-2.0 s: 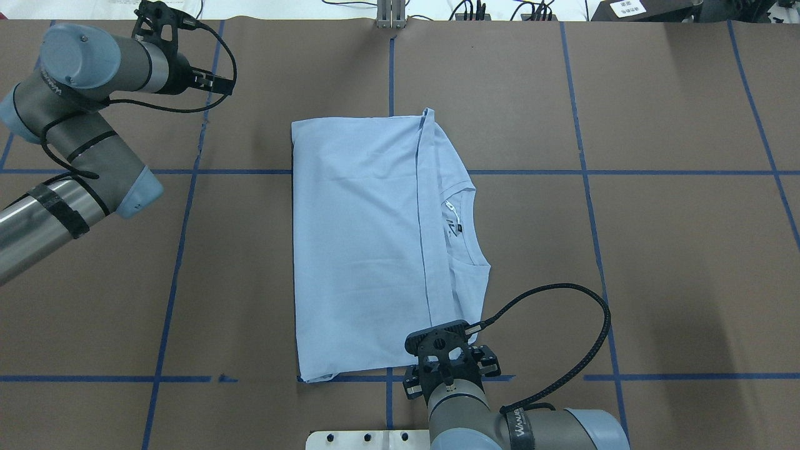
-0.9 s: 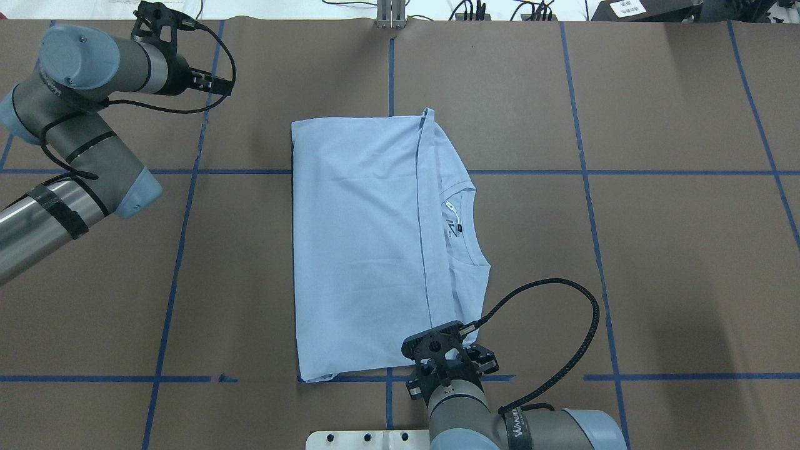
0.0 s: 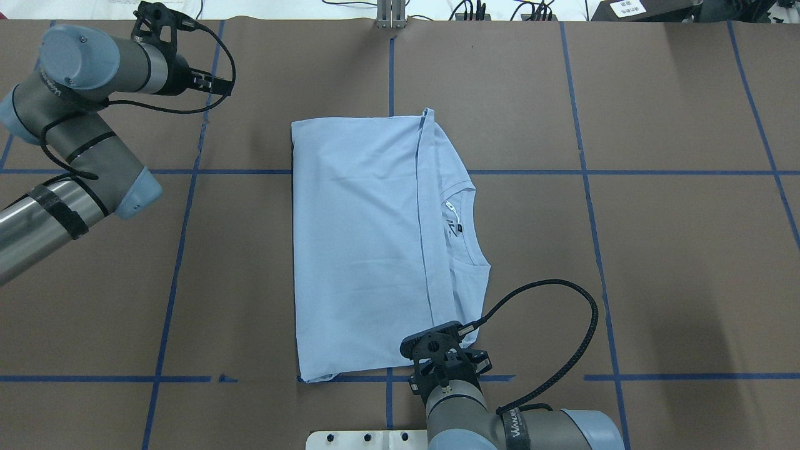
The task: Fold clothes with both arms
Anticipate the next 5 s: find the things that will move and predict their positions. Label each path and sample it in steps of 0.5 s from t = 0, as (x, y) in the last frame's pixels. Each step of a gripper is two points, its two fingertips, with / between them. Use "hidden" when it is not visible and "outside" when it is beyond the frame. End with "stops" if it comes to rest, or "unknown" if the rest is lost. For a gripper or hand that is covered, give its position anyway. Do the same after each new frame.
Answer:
robot's left gripper: (191, 73)/(231, 86) (191, 73)/(231, 86) (190, 74)/(230, 87) (190, 74)/(230, 87) (190, 73)/(230, 87) (210, 90)/(249, 98) (234, 184)/(272, 186) (266, 290)/(306, 284) (311, 358)/(337, 351) (316, 372)/(344, 365) (317, 378)/(345, 371)
robot's right gripper: (445, 351)/(445, 351) (449, 334)/(449, 334) (495, 331)/(496, 331) (505, 350)/(506, 350) (491, 356)/(502, 358) (447, 316)/(494, 326) (445, 272)/(492, 290) (458, 244)/(504, 265) stops

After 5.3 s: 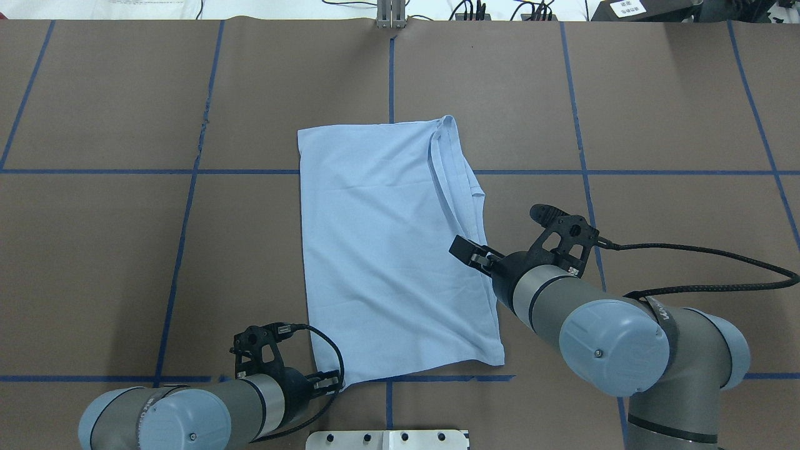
light blue t-shirt: (392, 254) (391, 254) (390, 255) (389, 255) (389, 255) (389, 255) (389, 255) (389, 255) (389, 253) (388, 263) (386, 287)
robot's left gripper: (319, 380)/(345, 374) (331, 376)/(332, 376) (306, 373)/(307, 373) (304, 378)/(305, 378) (308, 378)/(309, 378) (309, 378)/(310, 378) (309, 378)/(310, 378) (312, 378)/(312, 378) (314, 378)/(315, 378) (317, 375)/(318, 375) (299, 390)/(300, 390)
robot's right gripper: (460, 243)/(506, 264) (461, 245)/(505, 268) (461, 266)/(496, 293) (457, 325)/(490, 352) (458, 349)/(491, 375) (456, 345)/(487, 369) (455, 343)/(483, 365) (453, 343)/(473, 358) (461, 344)/(463, 346) (459, 332)/(462, 334) (478, 333)/(481, 336)

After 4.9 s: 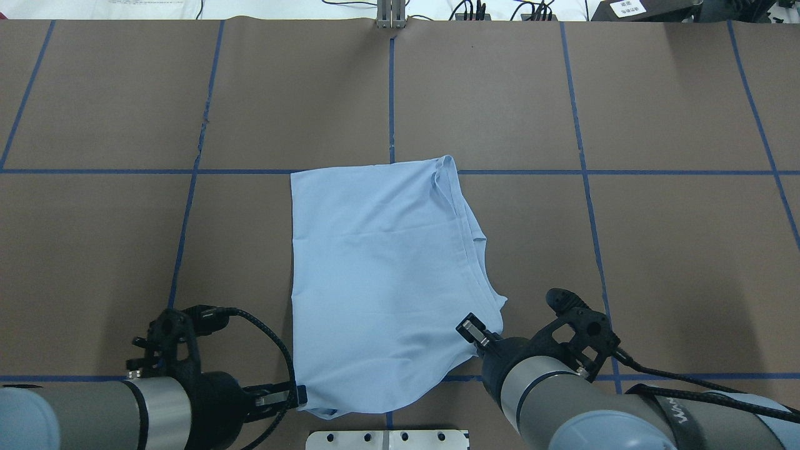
light blue t-shirt: (388, 285) (383, 278) (381, 257) (382, 250) (383, 243) (387, 236) stops
robot's left gripper: (305, 390)/(306, 390) (300, 338)/(301, 338) (304, 244)/(305, 244) (296, 206)/(297, 206) (296, 199)/(296, 199) (297, 199)/(299, 199) (289, 192)/(313, 192) (276, 189)/(321, 191) (276, 189)/(321, 191) (276, 189)/(320, 191) (277, 197)/(321, 199)
robot's right gripper: (475, 333)/(478, 336) (467, 304)/(470, 306) (451, 248)/(453, 250) (437, 214)/(439, 216) (436, 194)/(438, 196) (439, 187)/(441, 188) (421, 177)/(450, 189) (397, 212)/(442, 218) (411, 202)/(455, 204) (456, 146)/(498, 147) (477, 94)/(521, 97)

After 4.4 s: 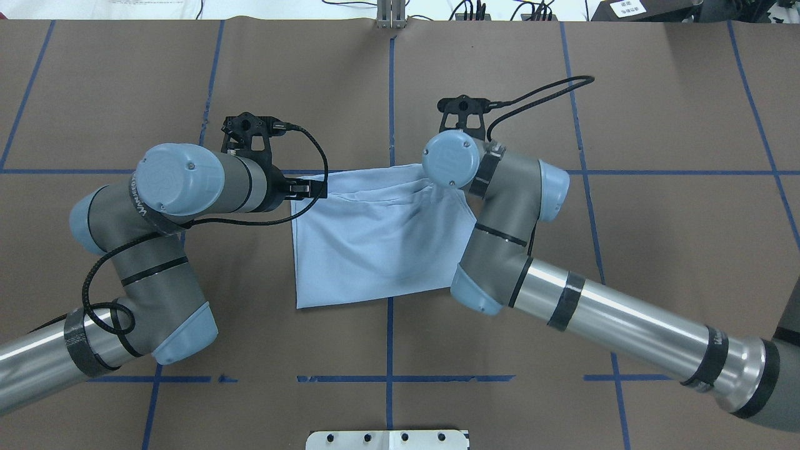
light blue t-shirt: (388, 235) (388, 235) (388, 235) (388, 235) (388, 235) (388, 235) (388, 235) (388, 235) (388, 234) (388, 233) (401, 217)
robot's left gripper: (276, 189)/(321, 191) (276, 196)/(320, 198) (284, 211)/(327, 215) (283, 195)/(325, 198) (259, 148)/(301, 151) (255, 121)/(297, 125) stops
robot's right gripper: (449, 154)/(491, 156) (478, 95)/(522, 99) (470, 90)/(514, 94) (470, 90)/(514, 94) (468, 94)/(512, 99) (432, 115)/(475, 126) (412, 156)/(446, 165) (418, 173)/(444, 179) (426, 175)/(434, 177) (436, 167)/(436, 167) (458, 146)/(458, 146)

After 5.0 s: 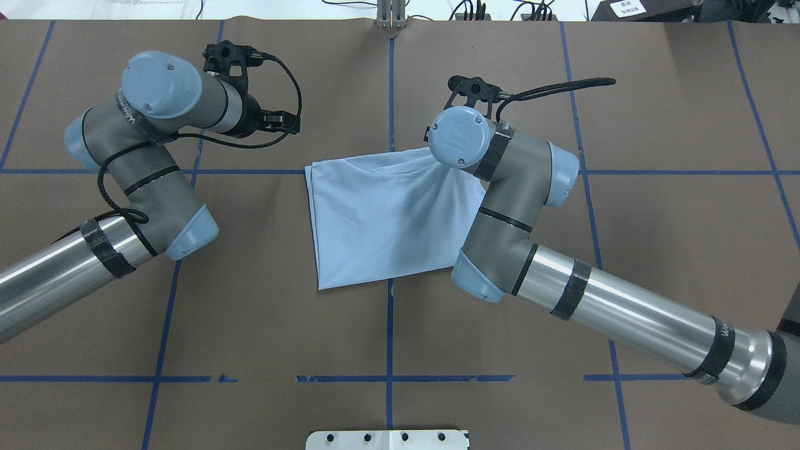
robot's left gripper: (253, 125)/(295, 129) (255, 126)/(297, 129) (254, 124)/(297, 127) (170, 98)/(217, 113) outside/(7, 73) outside outside outside outside outside outside
robot's right gripper: (459, 145)/(459, 145) (459, 130)/(472, 133) (484, 87)/(528, 90) (610, 52)/(657, 49) (779, 37)/outside outside outside outside outside outside outside

